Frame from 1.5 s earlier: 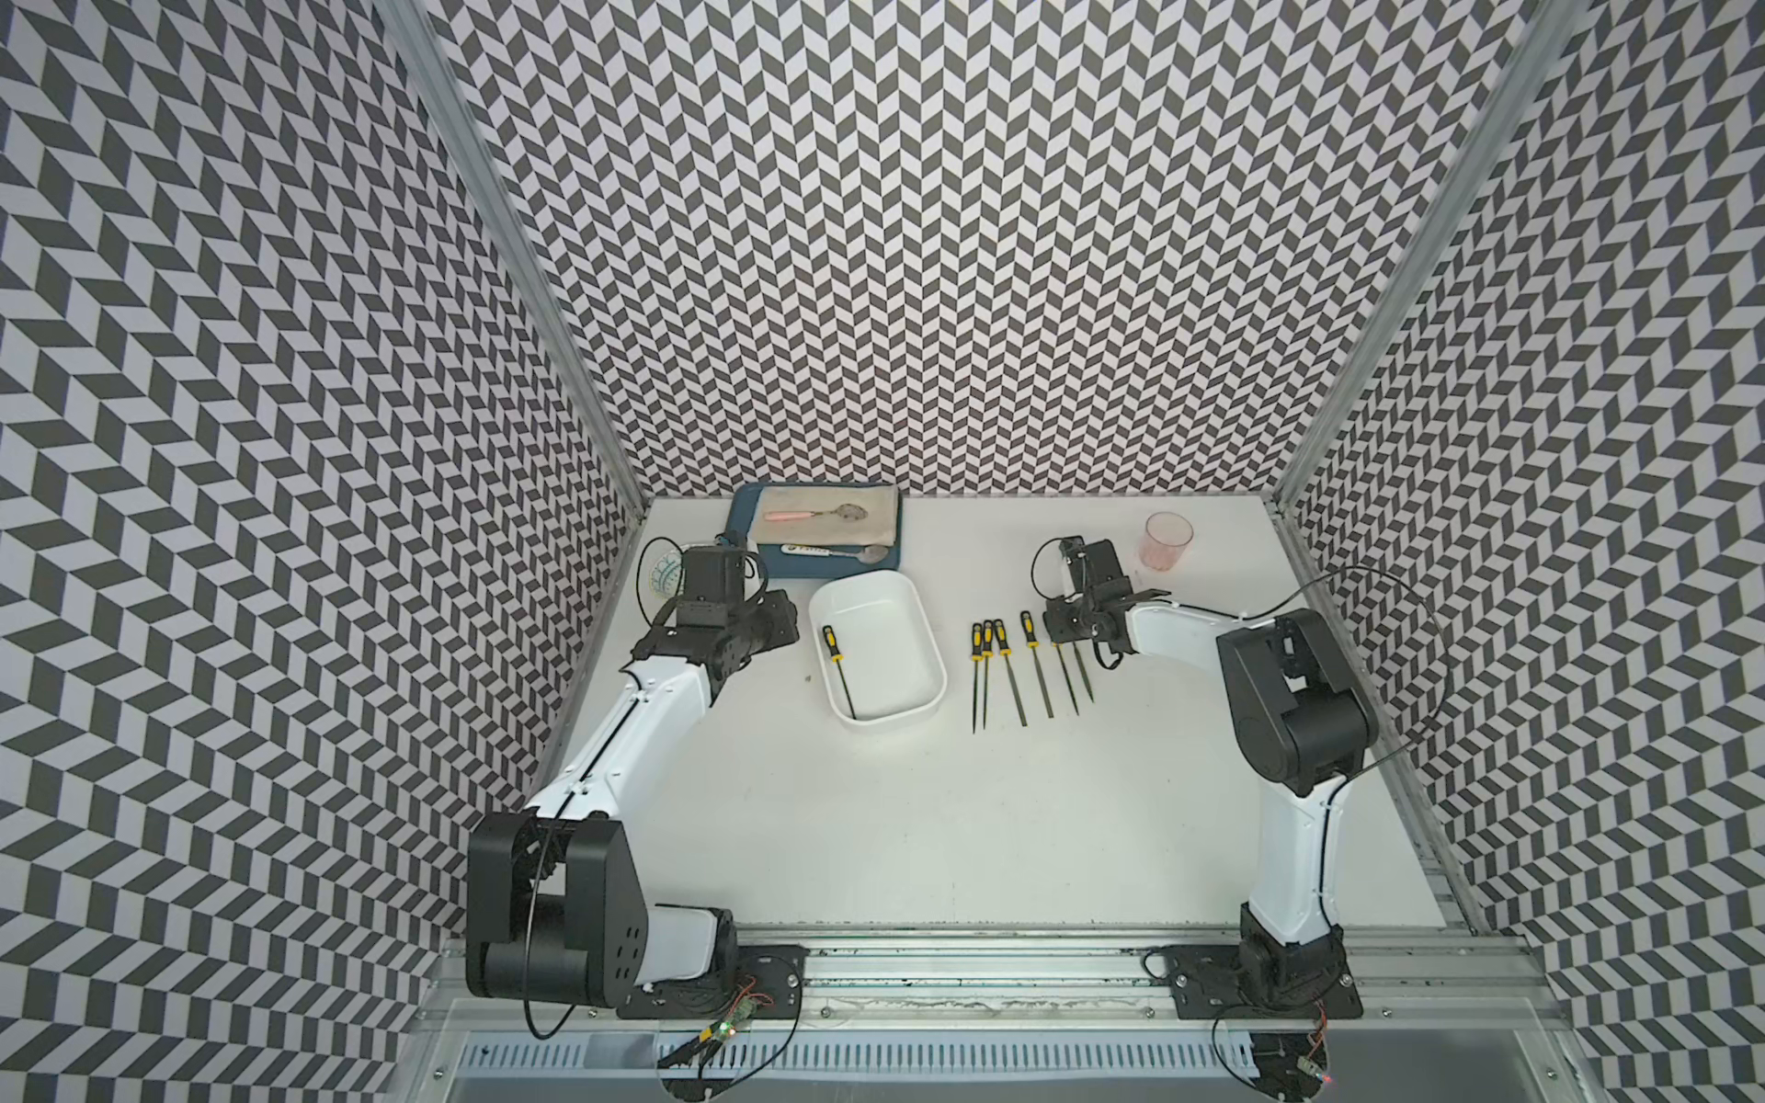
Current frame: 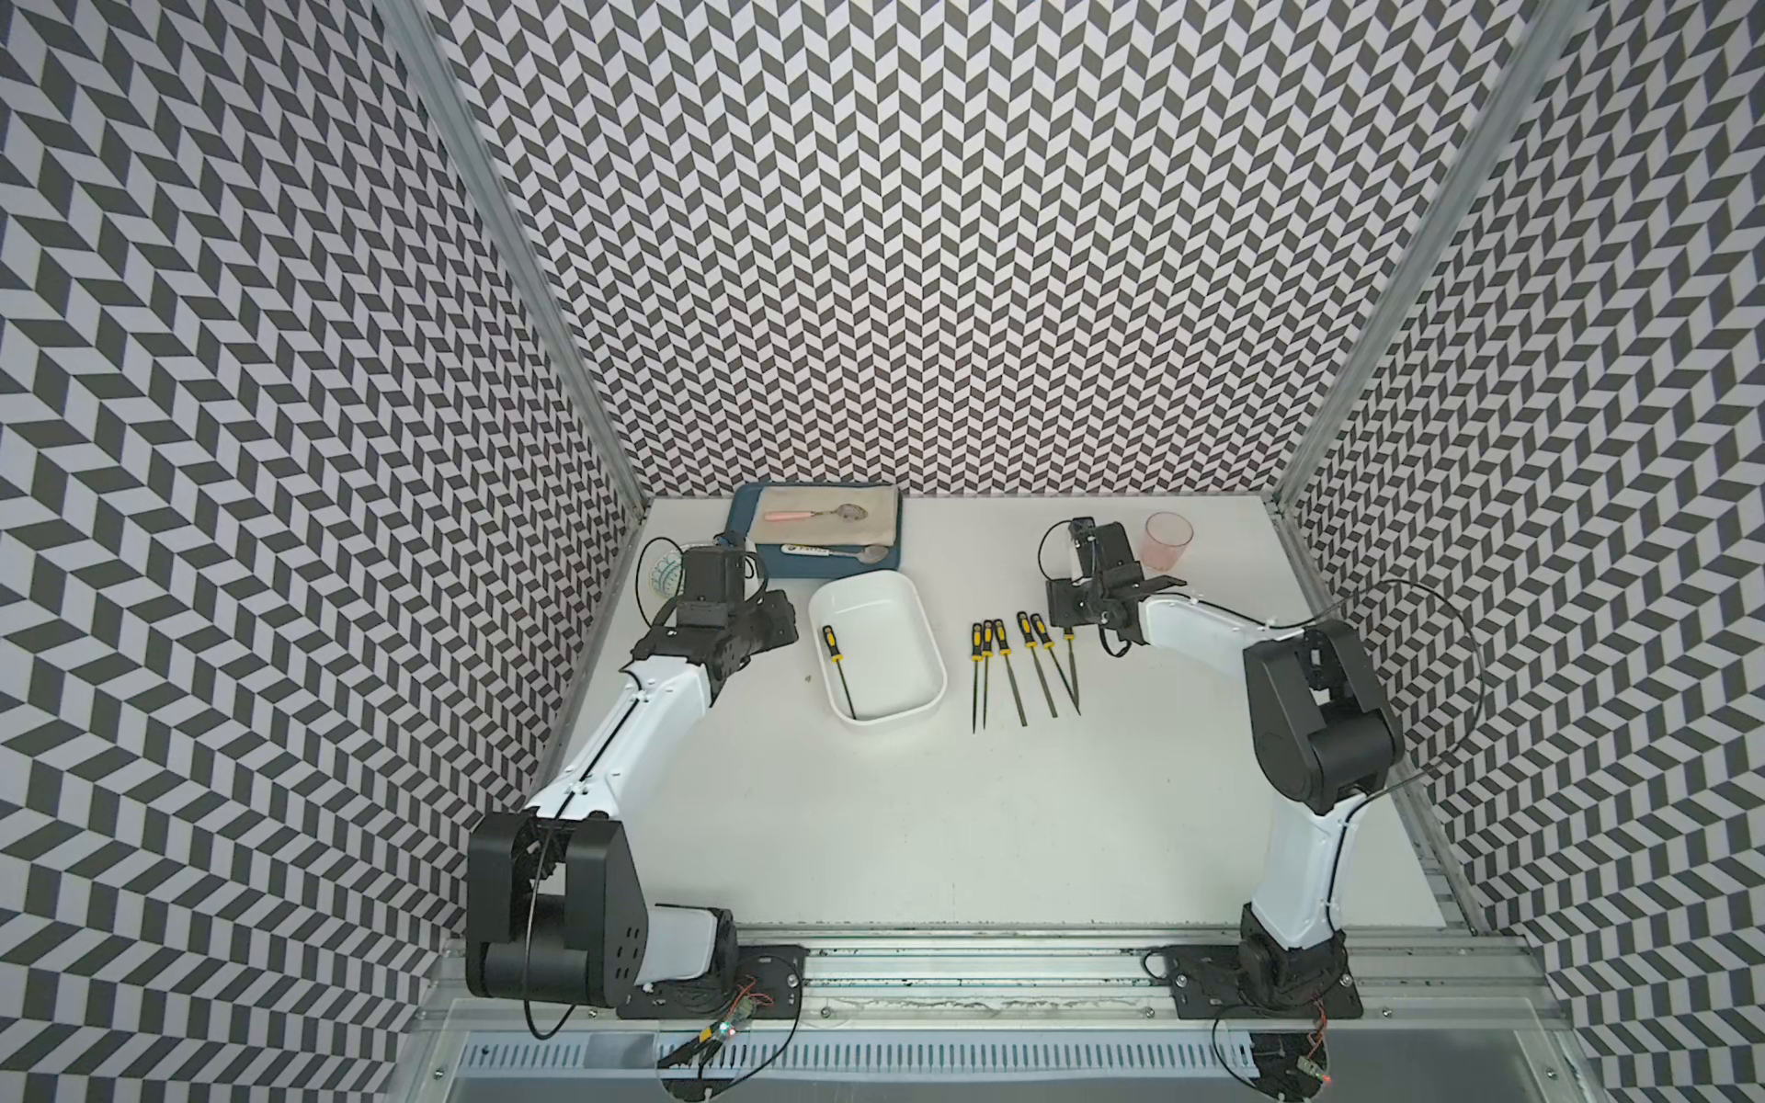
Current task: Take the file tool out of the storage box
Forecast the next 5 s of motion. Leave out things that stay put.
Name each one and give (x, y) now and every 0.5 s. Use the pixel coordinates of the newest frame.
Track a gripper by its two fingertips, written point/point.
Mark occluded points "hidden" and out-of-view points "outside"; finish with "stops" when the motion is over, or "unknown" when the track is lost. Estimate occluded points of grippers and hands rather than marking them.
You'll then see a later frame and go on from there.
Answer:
file tool with yellow and black handle: (838, 665) (838, 665) (838, 665) (838, 665) (844, 666) (849, 668) (855, 670) (867, 669) (877, 615) (950, 592) (1063, 614)
right gripper: (1054, 623)/(1067, 615) (980, 633)/(994, 623) (906, 643)/(920, 631) (833, 654)/(847, 640) (834, 654)/(848, 641) (835, 655)/(849, 642) (836, 656)/(849, 642) (842, 655)/(855, 641) (855, 598)/(869, 588) (932, 574)/(946, 566) (1046, 597)/(1062, 589)

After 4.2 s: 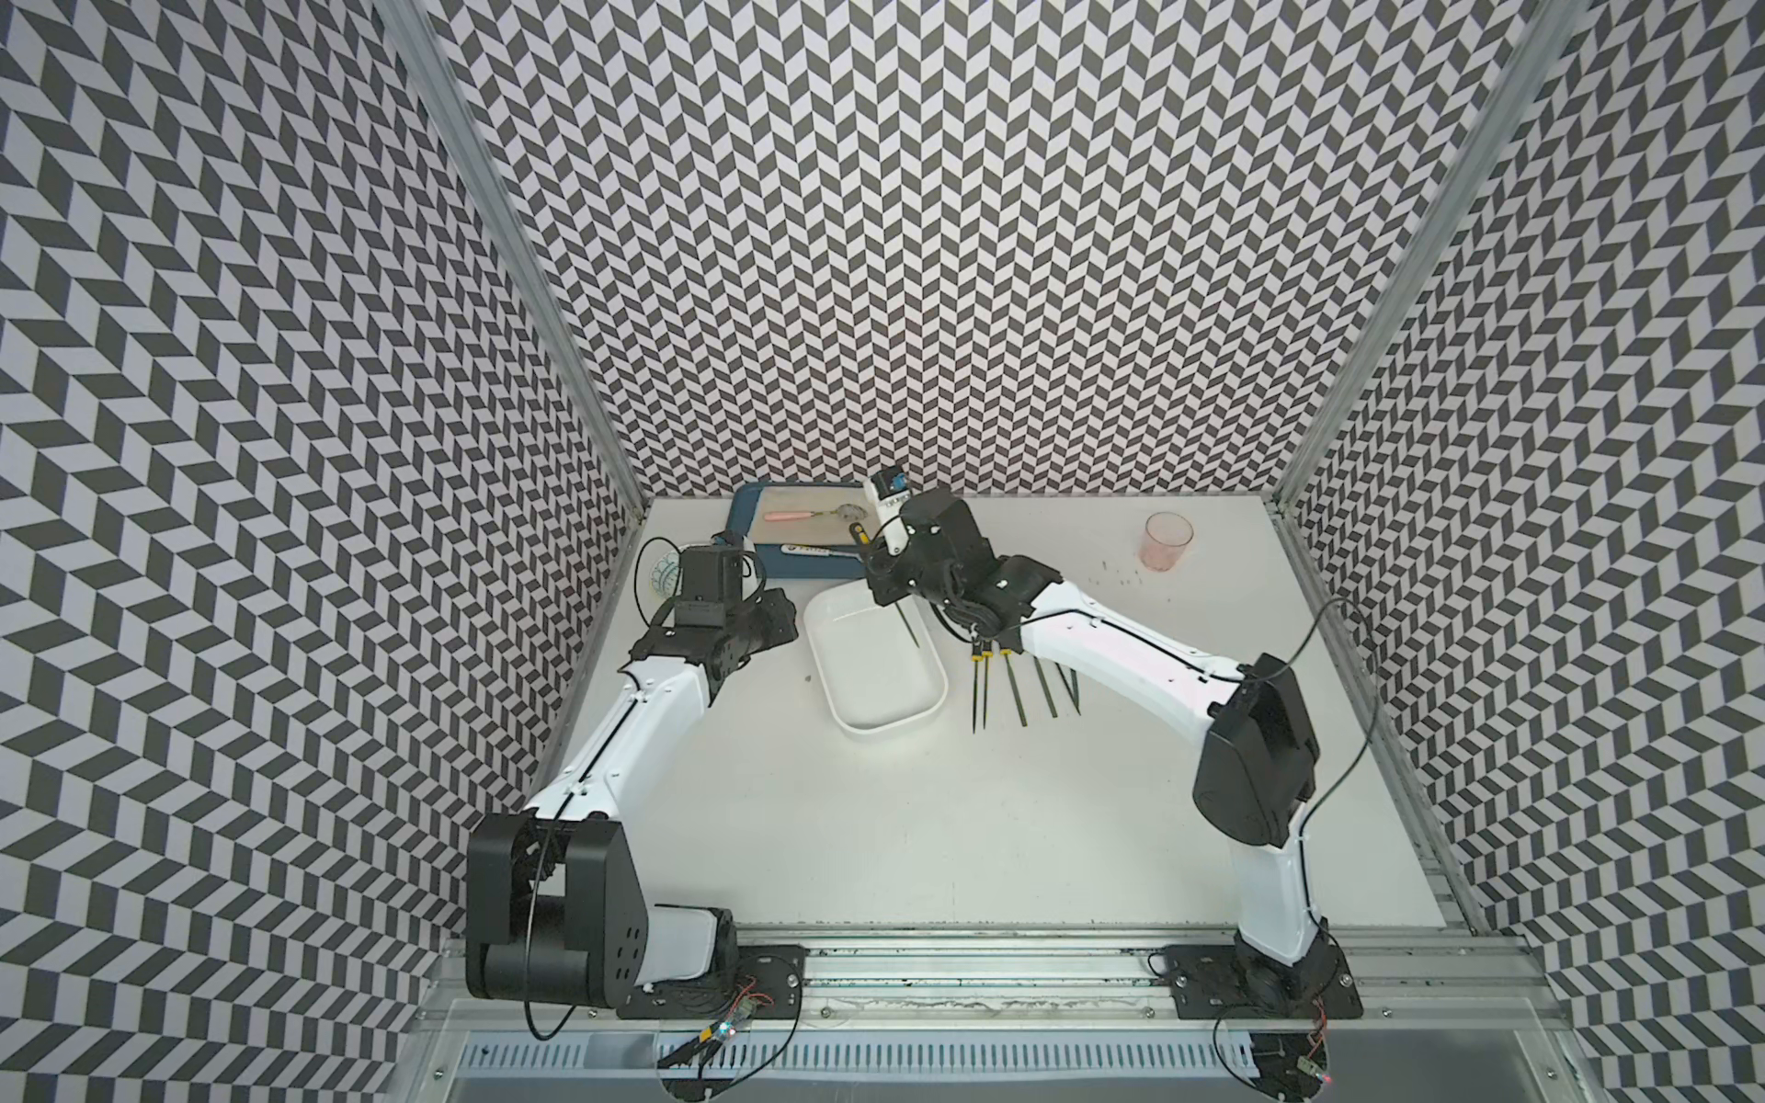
file tool with yellow and black handle: (882, 579) (996, 601) (1109, 623) (1103, 632) (1098, 640) stops
left gripper: (797, 634)/(791, 609) (796, 634)/(790, 608) (794, 634)/(789, 607) (794, 634)/(789, 607) (794, 634)/(789, 607) (793, 634)/(788, 607) (785, 618)/(774, 585) (765, 605)/(726, 589) (746, 631)/(674, 652) (755, 630)/(680, 648) (764, 626)/(687, 642)
right gripper: (863, 560)/(877, 551) (978, 583)/(993, 575) (1092, 607)/(1109, 598) (1087, 616)/(1103, 608) (1081, 626)/(1098, 617) (1075, 628)/(1093, 620) (1093, 597)/(1105, 571) (1143, 580)/(1167, 552) (1168, 633)/(1234, 647) stops

